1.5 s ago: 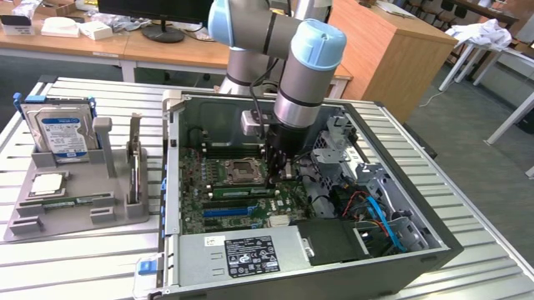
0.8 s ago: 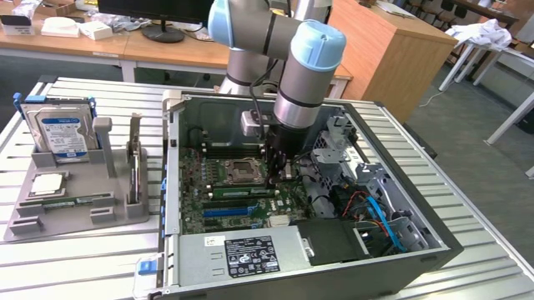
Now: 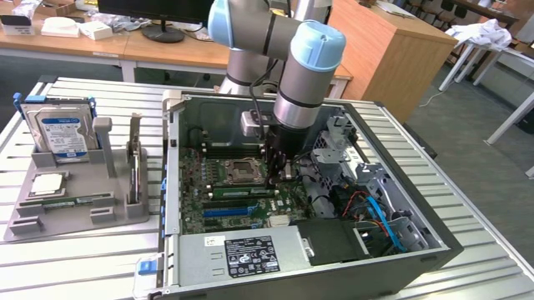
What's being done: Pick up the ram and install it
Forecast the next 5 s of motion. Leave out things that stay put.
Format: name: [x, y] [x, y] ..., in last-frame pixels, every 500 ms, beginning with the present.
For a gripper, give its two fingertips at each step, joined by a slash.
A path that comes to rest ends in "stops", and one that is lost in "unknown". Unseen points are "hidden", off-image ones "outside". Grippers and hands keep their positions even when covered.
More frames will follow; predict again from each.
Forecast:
gripper: [269, 188]/[269, 188] [268, 188]/[268, 188] [268, 188]/[268, 188] [269, 186]/[269, 186] [270, 183]/[270, 183] [270, 183]/[270, 183] [270, 183]/[270, 183] [262, 183]/[262, 183] [253, 183]/[253, 183] [246, 183]/[246, 183] [239, 184]/[239, 184]

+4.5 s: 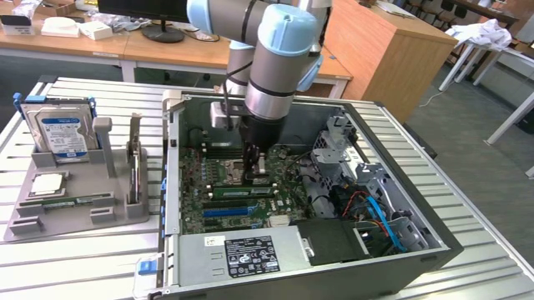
gripper: [246, 183]/[246, 183] [239, 184]/[239, 184] [235, 184]/[235, 184] [234, 184]/[234, 184] [234, 184]/[234, 184] [234, 184]/[234, 184] [231, 184]/[231, 184] stops

